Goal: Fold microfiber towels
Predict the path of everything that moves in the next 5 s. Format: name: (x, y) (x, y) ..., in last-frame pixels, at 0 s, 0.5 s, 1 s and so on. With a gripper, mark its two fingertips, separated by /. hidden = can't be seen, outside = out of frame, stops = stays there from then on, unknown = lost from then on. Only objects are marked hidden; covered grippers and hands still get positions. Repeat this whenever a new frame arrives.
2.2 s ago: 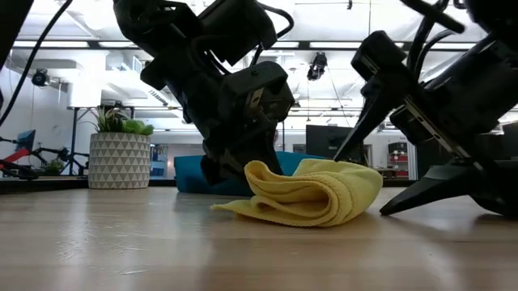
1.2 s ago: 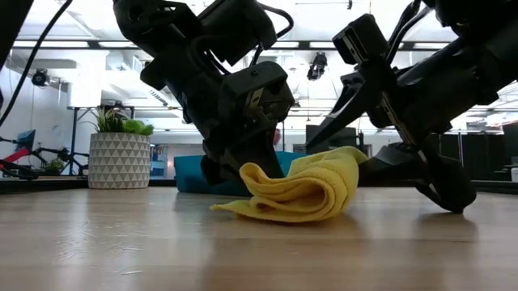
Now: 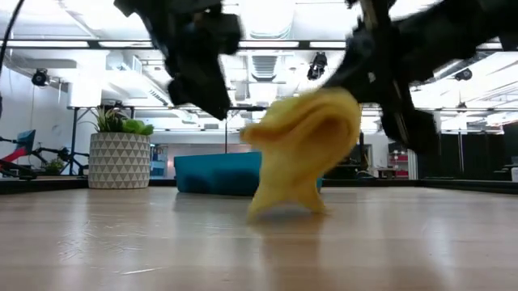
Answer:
yellow microfiber towel: (299, 147) (270, 91) (219, 111) (218, 144) (229, 154) (236, 160) (236, 160) (236, 160) (237, 160) stops
robot's left gripper: (231, 119)/(234, 108) (167, 106)/(170, 100) (139, 116)/(141, 110) (142, 118)/(143, 112) (149, 114)/(151, 108) (149, 114)/(151, 107) (164, 140)/(165, 137) (174, 169)/(174, 169) (179, 167)/(179, 167) (192, 160)/(192, 160) (191, 142)/(191, 142)
robot's right gripper: (307, 117)/(307, 118) (281, 70)/(281, 70) (229, 86)/(229, 86) (223, 130)/(223, 131) (237, 149)/(237, 149) (239, 144)/(251, 152) (279, 123)/(290, 126) (245, 118)/(245, 118) (261, 154)/(261, 154) (286, 161)/(286, 161) (288, 127)/(288, 127)

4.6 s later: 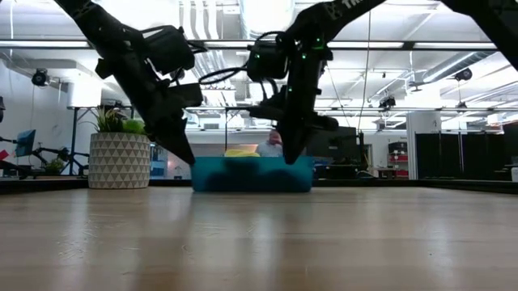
robot's left gripper: (192, 161)/(192, 161) (191, 124)/(191, 124) outside outside outside (129, 17)/(129, 17) (142, 54)/(142, 54) (140, 100)/(140, 100) (140, 116)/(140, 116) (139, 125)/(139, 125) (139, 128)/(139, 128)
robot's right gripper: (288, 161)/(288, 161) (268, 103)/(268, 103) outside outside outside outside (415, 14)/(415, 14) (394, 86)/(394, 86) (391, 100)/(391, 100) stops

